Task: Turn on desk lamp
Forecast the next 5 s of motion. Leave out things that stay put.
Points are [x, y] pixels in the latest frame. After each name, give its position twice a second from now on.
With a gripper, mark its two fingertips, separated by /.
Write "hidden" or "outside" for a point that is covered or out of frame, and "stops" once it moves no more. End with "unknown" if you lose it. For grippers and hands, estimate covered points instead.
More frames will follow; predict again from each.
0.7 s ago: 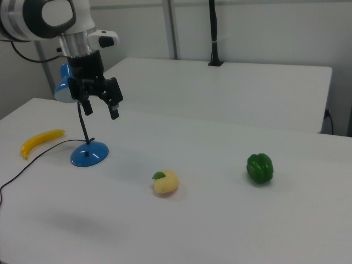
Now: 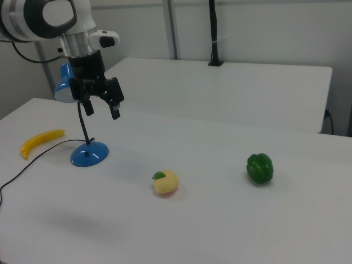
black robot gripper: [90, 114]/[116, 118] [95, 117]/[112, 120] [100, 120]/[108, 121] [98, 128]/[103, 129] [94, 138]/[99, 139] [91, 146]/[94, 147] [88, 149]/[91, 150] [86, 151]/[88, 153] stops

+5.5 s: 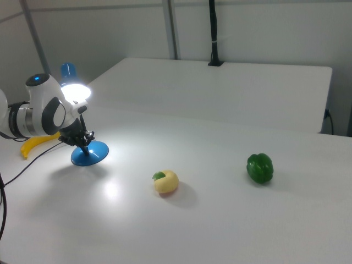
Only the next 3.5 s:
black robot gripper: [85, 152]/[87, 153] [83, 152]/[86, 153] [87, 145]/[90, 145] [93, 135]/[96, 135] [98, 125]/[102, 124] [97, 117]/[110, 120] [93, 113]/[112, 118] [88, 111]/[112, 116]

